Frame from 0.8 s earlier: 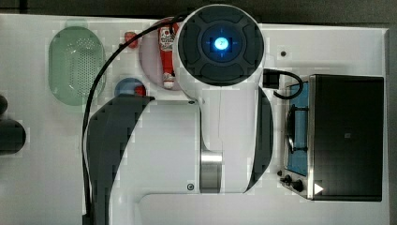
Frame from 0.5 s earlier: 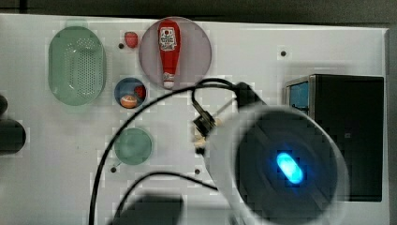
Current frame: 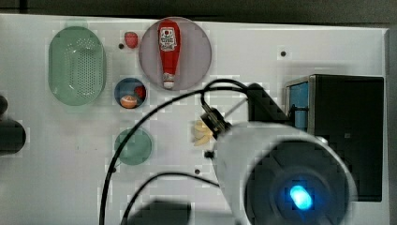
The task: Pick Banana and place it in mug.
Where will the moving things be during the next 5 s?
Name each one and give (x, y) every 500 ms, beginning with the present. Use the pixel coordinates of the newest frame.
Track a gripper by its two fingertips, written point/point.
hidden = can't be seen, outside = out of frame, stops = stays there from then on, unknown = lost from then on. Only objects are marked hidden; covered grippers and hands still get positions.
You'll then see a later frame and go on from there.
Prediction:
yellow peeled toy banana: (205, 132) hidden (205, 132) (205, 134) (205, 137) (205, 140) (191, 132) (156, 140) (125, 146) hidden hidden
gripper: (243, 157)/(214, 122) (222, 152)/(201, 131) (220, 146)/(200, 131) (218, 134)/(202, 123) (212, 136)/(204, 131) (217, 144)/(206, 138) (205, 128)/(191, 120) (148, 153)/(136, 144) (115, 154)/(104, 145) (130, 151)/(118, 138) (134, 156)/(115, 136)

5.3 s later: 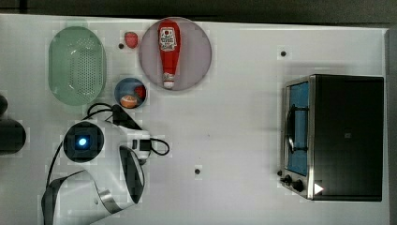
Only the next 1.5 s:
gripper: (139, 156)/(119, 134) (170, 146)/(148, 114) (236, 150)/(215, 110) (258, 164)/(236, 126)

